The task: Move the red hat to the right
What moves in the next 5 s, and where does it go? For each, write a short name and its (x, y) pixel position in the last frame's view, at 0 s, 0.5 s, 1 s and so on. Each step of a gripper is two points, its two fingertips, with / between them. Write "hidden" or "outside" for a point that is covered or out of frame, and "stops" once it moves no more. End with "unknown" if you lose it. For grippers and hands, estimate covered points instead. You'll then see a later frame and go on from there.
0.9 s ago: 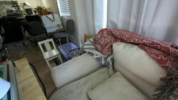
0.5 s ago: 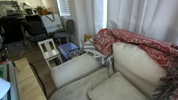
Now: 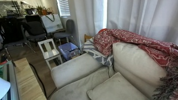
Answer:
gripper: outside outside (90, 6)/(81, 6) (100, 14)/(93, 14) (101, 17)/(94, 17) (99, 18)/(93, 17) (97, 27)/(92, 26) (100, 30)/(95, 29) (103, 30)/(98, 29) (103, 31)/(101, 31) (102, 29)/(102, 29)

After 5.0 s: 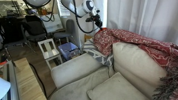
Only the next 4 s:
red hat: (101, 35) (100, 30) (105, 16) (128, 11) (150, 17) (168, 24) (175, 34) (171, 44) (171, 44)
gripper: (102, 29)/(102, 29) (99, 25)/(99, 25) (104, 9)/(104, 9) outside (151, 1)/(151, 1) (173, 10)/(172, 11) outside (163, 18)/(155, 19) (138, 16)/(129, 16)

